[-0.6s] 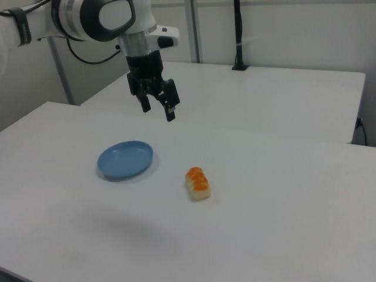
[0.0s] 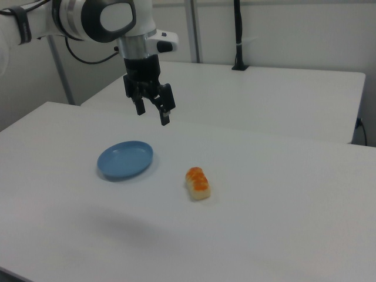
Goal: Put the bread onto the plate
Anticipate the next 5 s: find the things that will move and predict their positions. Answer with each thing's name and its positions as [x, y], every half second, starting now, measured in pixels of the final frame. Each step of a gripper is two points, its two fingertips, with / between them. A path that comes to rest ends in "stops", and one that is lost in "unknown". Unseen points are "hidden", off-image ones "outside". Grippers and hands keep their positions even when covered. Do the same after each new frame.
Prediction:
orange-topped bread roll: [198, 183] [198, 183] [198, 183] [198, 183] [198, 183] [198, 183] [196, 180] [191, 172] [175, 165] [135, 157] [118, 154]
gripper: [165, 123]/[143, 115] [165, 123]/[143, 114] [165, 123]/[143, 114] [161, 123]/[139, 114] [163, 134]/[141, 128] [204, 147]/[177, 150] [211, 178]/[184, 183] [206, 180]/[188, 184] [185, 160]/[172, 160] [133, 151]/[120, 149] [127, 154]/[110, 151]

